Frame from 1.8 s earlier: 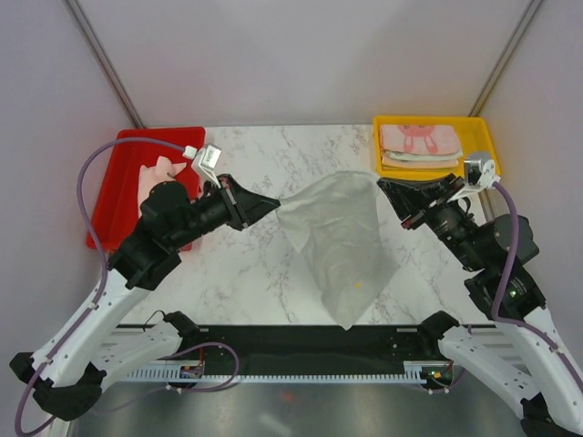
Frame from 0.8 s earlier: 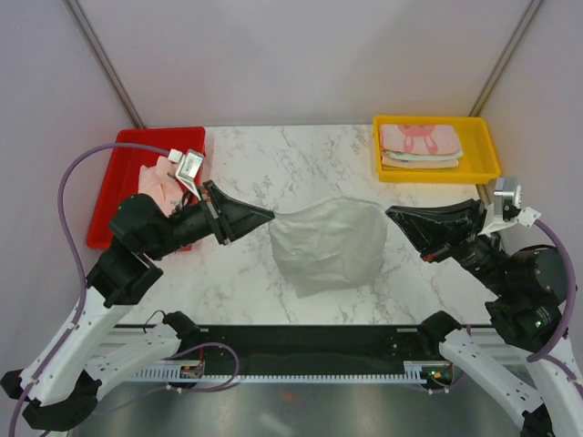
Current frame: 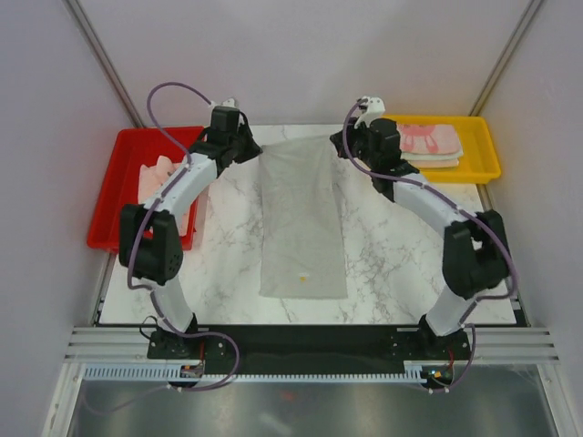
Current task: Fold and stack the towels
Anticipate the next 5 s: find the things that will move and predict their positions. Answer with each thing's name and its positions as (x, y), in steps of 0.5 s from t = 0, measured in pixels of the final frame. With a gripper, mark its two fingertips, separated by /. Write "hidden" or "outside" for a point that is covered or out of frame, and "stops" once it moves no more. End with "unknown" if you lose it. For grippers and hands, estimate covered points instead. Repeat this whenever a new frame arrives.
grey towel: (302, 220) (304, 218) (305, 230) (305, 242) (305, 247) (304, 251) stops
robot's left gripper: (261, 151)/(261, 151) (272, 151)/(272, 151) (267, 173)/(267, 173) (270, 197)/(270, 197) (271, 217)/(271, 217) (265, 240)/(265, 240) (267, 239)/(267, 239) (268, 261)/(268, 261) (261, 269)/(269, 268) (265, 251)/(276, 250) (261, 227)/(269, 225)
robot's right gripper: (333, 137)/(333, 137) (334, 140)/(334, 140) (339, 163)/(339, 163) (339, 189)/(339, 189) (342, 215)/(342, 215) (341, 232)/(341, 232) (344, 233)/(344, 233) (346, 250)/(346, 250) (345, 265)/(350, 264) (342, 254)/(351, 254) (330, 215)/(337, 215)

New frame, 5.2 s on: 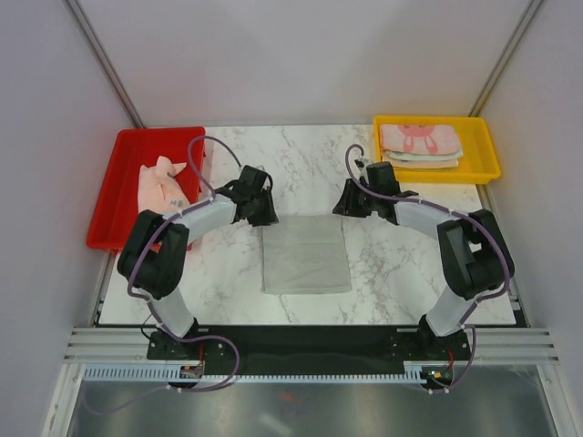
grey towel: (306, 255) (299, 247) stops
robot's left gripper: (270, 222)/(277, 220) (271, 209)/(279, 206) (267, 238)/(276, 236) (252, 261)/(259, 259) (261, 255)/(269, 253) (262, 271)/(269, 269) (263, 228)/(276, 225) (252, 210)/(266, 210) (257, 210)/(269, 212) (262, 207)/(270, 209) (265, 212)/(267, 212)
robot's right gripper: (334, 211)/(340, 212) (344, 203)/(347, 203) (331, 211)/(332, 211) (336, 218)/(338, 218) (333, 225)/(338, 225) (342, 258)/(348, 259) (326, 220)/(339, 218) (334, 196)/(347, 192) (332, 212)/(340, 208) stops

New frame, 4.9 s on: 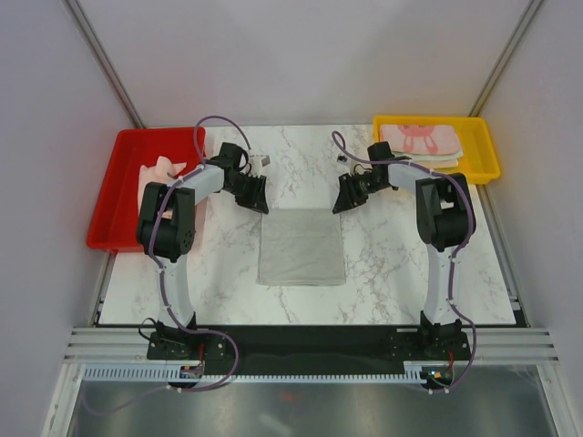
grey towel: (302, 248) (303, 243) (305, 236) (309, 246) (310, 253) (310, 257) (310, 260) stops
robot's left gripper: (264, 211)/(268, 212) (267, 206)/(267, 206) (268, 199)/(268, 199) (274, 220)/(274, 220) (272, 230)/(272, 230) (270, 243)/(270, 243) (269, 255)/(269, 255) (265, 258)/(268, 259) (269, 241)/(276, 242) (267, 265)/(273, 265) (273, 248)/(281, 247)
robot's right gripper: (334, 212)/(337, 210) (339, 209)/(339, 209) (341, 198)/(341, 198) (349, 210)/(349, 210) (351, 232)/(351, 232) (347, 248)/(347, 248) (348, 263)/(348, 263) (346, 272)/(350, 272) (342, 260)/(346, 260) (344, 280)/(348, 281) (339, 254)/(345, 255)

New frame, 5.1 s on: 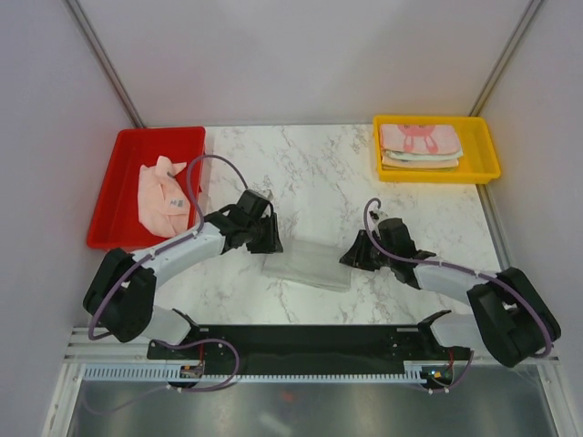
grey towel: (308, 264) (311, 256) (310, 256) (310, 256) (311, 257) (314, 238) (332, 188) (368, 146) (381, 130) (408, 124) (413, 127)
robot's left gripper: (273, 250)/(281, 250) (270, 263)/(278, 262) (275, 241)/(284, 240) (273, 254)/(281, 252) (274, 254)/(282, 252) (255, 220)/(265, 217) (243, 212)/(254, 209) (246, 219)/(257, 217) stops
robot's right gripper: (340, 260)/(346, 261) (334, 241)/(343, 241) (337, 244)/(356, 245) (331, 252)/(348, 253) (341, 258)/(341, 258) (340, 230)/(340, 230) (353, 176)/(353, 176) (392, 135)/(392, 135) (401, 119)/(401, 119) (435, 119)/(435, 119) (442, 132)/(443, 132)

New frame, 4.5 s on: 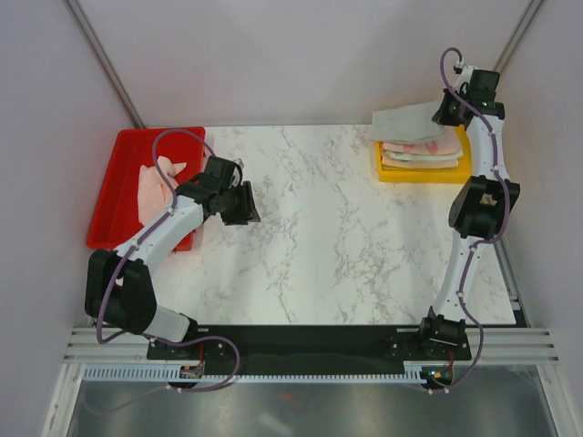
grey towel: (408, 124) (413, 127) (417, 130) (419, 134) (419, 133) (419, 133) (418, 134) stops
peach towel: (163, 198) (163, 198) (163, 198) (163, 198) (163, 198) (163, 198) (163, 198) (163, 199) (165, 187) (169, 141) (236, 189)
robot's left gripper: (248, 222)/(259, 219) (248, 222)/(259, 220) (250, 223)/(261, 220) (251, 223)/(263, 221) (253, 224)/(265, 221) (252, 222)/(265, 219) (243, 204)/(256, 201) (184, 180)/(195, 172) (159, 188)/(172, 179) (166, 143)/(166, 143) (287, 183)/(288, 183)
robot's right gripper: (435, 119)/(435, 119) (443, 130)/(443, 130) (444, 132)/(461, 138) (388, 115)/(405, 114) (378, 126)/(393, 121) (378, 132)/(389, 126) (382, 134)/(383, 134) (377, 141)/(386, 136) (376, 108)/(403, 99) (377, 109)/(406, 106) (380, 162)/(407, 164)

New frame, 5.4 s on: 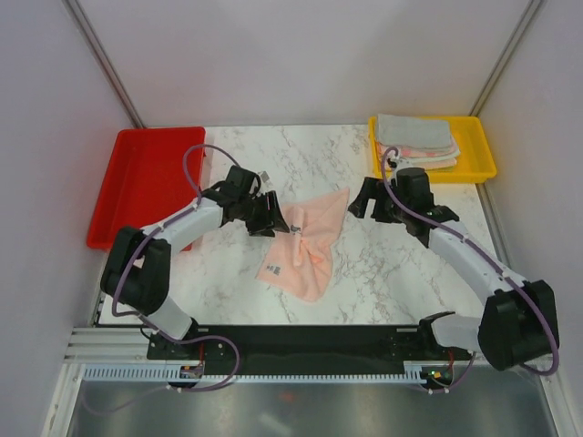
peach towel: (303, 245) (303, 246) (304, 247) (310, 247) (313, 248) (314, 249) (316, 249) (322, 262) (326, 268) (327, 267) (326, 260)
robot's left gripper: (275, 234)/(288, 230) (279, 199)/(294, 196) (283, 213)/(295, 210) (250, 237)/(264, 234) (247, 270)/(261, 265) (257, 269)/(268, 264) (256, 270)/(268, 264) (251, 264)/(266, 257) (270, 264)/(282, 259) (282, 262)/(282, 262) (272, 259)/(272, 259)
robot's right gripper: (350, 208)/(374, 212) (332, 195)/(348, 196) (341, 197)/(351, 198) (370, 221)/(384, 224) (301, 195)/(316, 187) (283, 212)/(295, 205) (293, 219)/(293, 219) (336, 240)/(336, 240) (341, 247)/(341, 247) (337, 245)/(344, 243) (313, 211)/(323, 206)

